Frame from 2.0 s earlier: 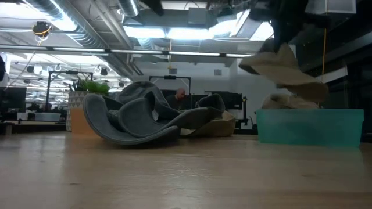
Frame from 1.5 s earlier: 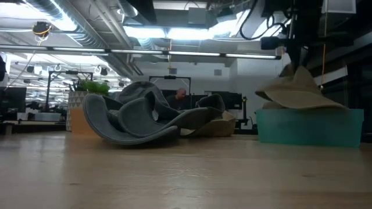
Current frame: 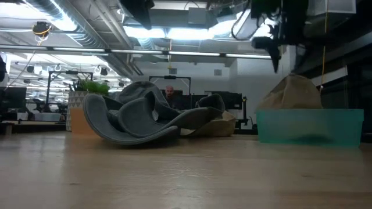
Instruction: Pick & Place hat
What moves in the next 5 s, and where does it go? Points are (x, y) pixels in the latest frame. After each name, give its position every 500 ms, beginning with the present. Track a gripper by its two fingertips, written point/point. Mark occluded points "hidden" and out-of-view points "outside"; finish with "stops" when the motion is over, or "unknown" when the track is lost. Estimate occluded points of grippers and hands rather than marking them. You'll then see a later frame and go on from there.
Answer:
grey baseball cap: (171, 114) (171, 114) (171, 114) (171, 114) (171, 114) (172, 110) (175, 91) (204, 48) (228, 17) (233, 10) (228, 16)
grey baseball cap: (131, 120) (131, 120) (131, 120) (131, 120) (131, 120) (133, 120) (143, 121) (149, 122) stops
robot's left gripper: (149, 30)/(147, 29) (153, 29)/(153, 27) (155, 26)/(156, 23) (155, 25)/(156, 22) (160, 22)/(161, 19) (160, 22)/(161, 19) (161, 15)/(161, 11) outside outside outside outside
robot's right gripper: (276, 73)/(294, 72) (233, 53)/(244, 59) (227, 70)/(235, 78) (227, 82)/(234, 91) (215, 97)/(223, 103) (217, 100)/(219, 101) (205, 68)/(205, 68) outside outside stops

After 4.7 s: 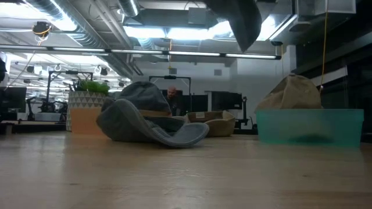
grey baseball cap: (234, 9) (225, 19) (223, 20) (221, 27) (212, 34) (202, 34) (193, 33) (186, 31) (187, 28) (193, 34) (199, 55)
robot's left gripper: outside outside (197, 4)/outside (196, 11)/(199, 4) (188, 13)/(188, 13) (182, 4)/(182, 4) outside outside outside outside outside
robot's right gripper: outside outside outside outside outside outside outside outside outside outside (196, 29)/(196, 30)

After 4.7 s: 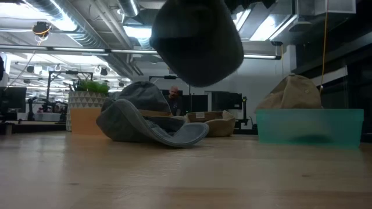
grey baseball cap: (197, 39) (200, 62) (198, 58) (198, 58) (199, 58) (183, 62) (169, 41) (119, 30) (110, 38) (118, 53) (120, 69)
robot's left gripper: outside (168, 1)/outside (177, 11)/outside (183, 29)/(191, 19) (197, 31)/(203, 21) (189, 32)/(189, 32) (178, 11)/(178, 10) outside (120, 7)/(119, 7) (112, 25)/(112, 25) (115, 43)/(115, 43)
robot's right gripper: outside (198, 40)/(198, 40) (197, 35)/(197, 35) (197, 35)/(197, 35) (197, 36)/(198, 36) (197, 36)/(198, 36) (201, 17)/(204, 27) (208, 19)/(210, 29) (209, 25)/(213, 32) (210, 29)/(215, 34) (210, 29)/(215, 34)

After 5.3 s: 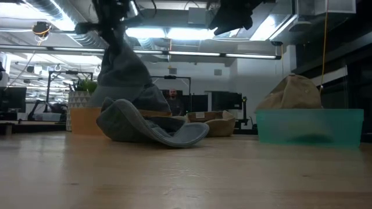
grey baseball cap: (121, 78) (137, 87) (139, 91) (139, 92) (139, 92) (139, 92) (139, 92) (140, 93) (141, 99) stops
robot's left gripper: (121, 55)/(120, 55) (134, 64)/(133, 64) (138, 72)/(137, 72) (137, 74)/(136, 75) (142, 70)/(137, 72) (143, 32)/(142, 32) (129, 34)/(128, 34) (140, 69)/(140, 69) (142, 83)/(142, 83) (143, 36)/(143, 36) (141, 5)/(141, 5)
robot's right gripper: (210, 29)/(215, 34) (210, 30)/(215, 34) (210, 30)/(215, 34) (210, 30)/(215, 34) (212, 32)/(217, 36) (214, 34)/(219, 39) (214, 36)/(220, 41) (214, 35)/(220, 42) (214, 36)/(221, 42) (216, 37)/(223, 45) (209, 48)/(216, 60)

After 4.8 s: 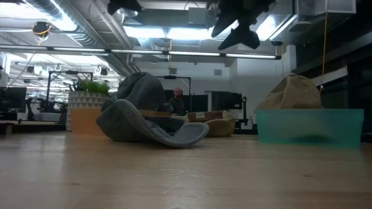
grey baseball cap: (151, 123) (151, 123) (151, 123) (149, 124) (170, 90) (190, 56) (205, 38) (207, 33) (205, 23) (203, 12) (200, 7)
robot's left gripper: (142, 11)/(142, 11) (140, 2)/(140, 2) (122, 4)/(122, 4) outside outside outside (119, 2)/(119, 2) (138, 5)/(138, 5) (155, 26)/(156, 28) (174, 23)/(175, 23) (173, 19)/(174, 18)
robot's right gripper: (212, 38)/(219, 49) (205, 75)/(214, 86) (193, 113)/(208, 121) (182, 132)/(194, 138) (199, 114)/(199, 115) (234, 53)/(234, 53) (228, 32)/(228, 32) (228, 26)/(229, 26) (225, 8)/(226, 8) outside outside

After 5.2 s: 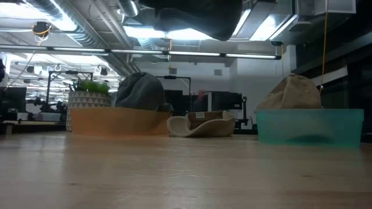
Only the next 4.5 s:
grey baseball cap: (198, 7) (179, 10) (160, 14) (150, 17) (172, 23) (194, 17) (183, 17) (186, 19) (188, 21) (195, 32)
robot's left gripper: (166, 11)/(167, 11) (159, 3)/(159, 2) outside outside outside outside outside outside outside outside
robot's right gripper: outside outside outside outside/(209, 2) outside/(203, 3) outside/(199, 0) outside outside outside (197, 7)/(197, 7)

